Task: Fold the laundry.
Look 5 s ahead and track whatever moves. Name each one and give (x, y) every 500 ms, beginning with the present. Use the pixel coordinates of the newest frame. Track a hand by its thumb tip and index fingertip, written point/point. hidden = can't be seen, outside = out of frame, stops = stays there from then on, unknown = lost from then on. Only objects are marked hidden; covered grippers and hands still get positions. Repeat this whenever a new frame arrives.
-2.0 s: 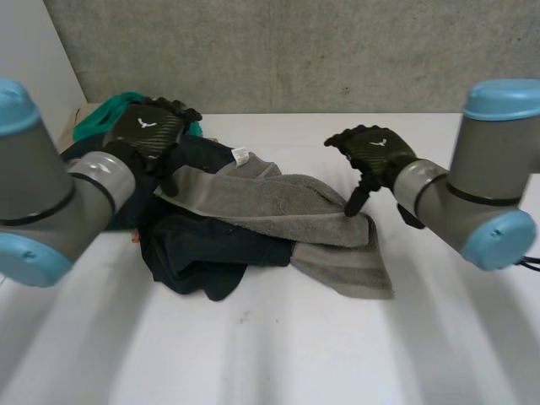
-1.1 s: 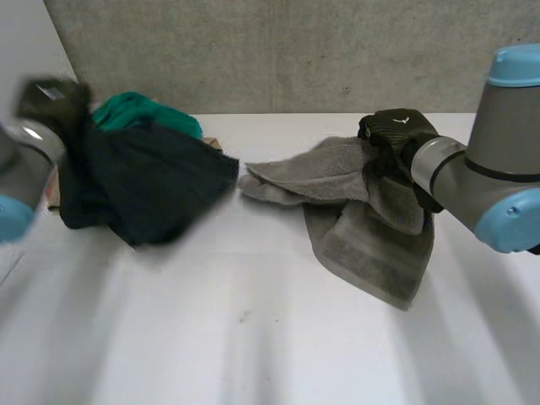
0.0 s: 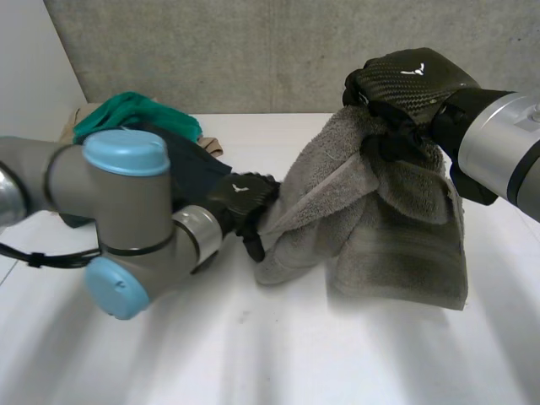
grey towel: (371, 211) (371, 224) (359, 234) (347, 243) (338, 251) (339, 251) (339, 207) (296, 161) (247, 189) (230, 178) (297, 185)
dark navy garment: (133, 196) (131, 202) (116, 196) (101, 190) (88, 187) (84, 193) stops
left robot hand: (258, 257)/(279, 189) (251, 201)/(262, 169) (199, 185)/(205, 154) (147, 169)/(148, 139) (121, 173)/(123, 140) (201, 259)/(226, 206) (219, 154)/(231, 137) (195, 57)/(207, 42) (176, 119)/(190, 86) (130, 67)/(142, 37) (143, 130)/(155, 103)
right robot hand: (367, 148)/(350, 105) (391, 171)/(376, 142) (390, 202)/(366, 157) (390, 233)/(356, 172) (398, 260)/(358, 190) (439, 273)/(405, 216) (442, 250)/(433, 237) outside (416, 179)/(401, 119) (358, 164)/(349, 137) (425, 165)/(414, 149)

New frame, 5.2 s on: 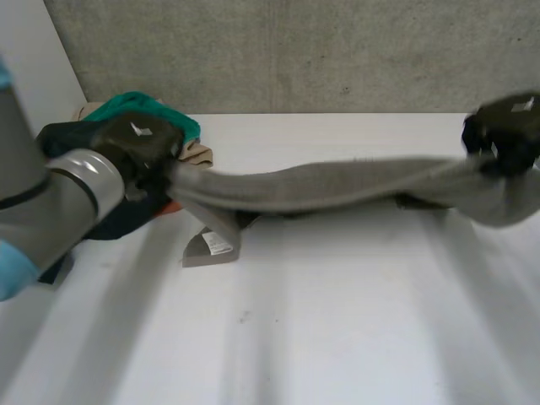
grey towel: (346, 192) (332, 191) (319, 189) (323, 207) (332, 230) (340, 253) (329, 229) (314, 194) (319, 190) (323, 197) (326, 205)
left robot hand: (165, 186)/(177, 160) (171, 186)/(183, 163) (178, 187)/(188, 165) (174, 207)/(187, 184) (169, 231)/(185, 206) (163, 255)/(183, 229) (166, 238)/(183, 212) (171, 211)/(184, 186) (162, 207)/(175, 179) (166, 198)/(178, 174) (170, 189)/(181, 169)
right robot hand: (484, 170)/(471, 152) (460, 195)/(447, 178) (435, 220)/(424, 204) (450, 238)/(438, 222) (474, 253)/(461, 237) (499, 269)/(485, 253) (486, 256)/(471, 240) (465, 235)/(449, 219) (469, 244)/(451, 217) (469, 219)/(454, 195) (469, 195)/(456, 174)

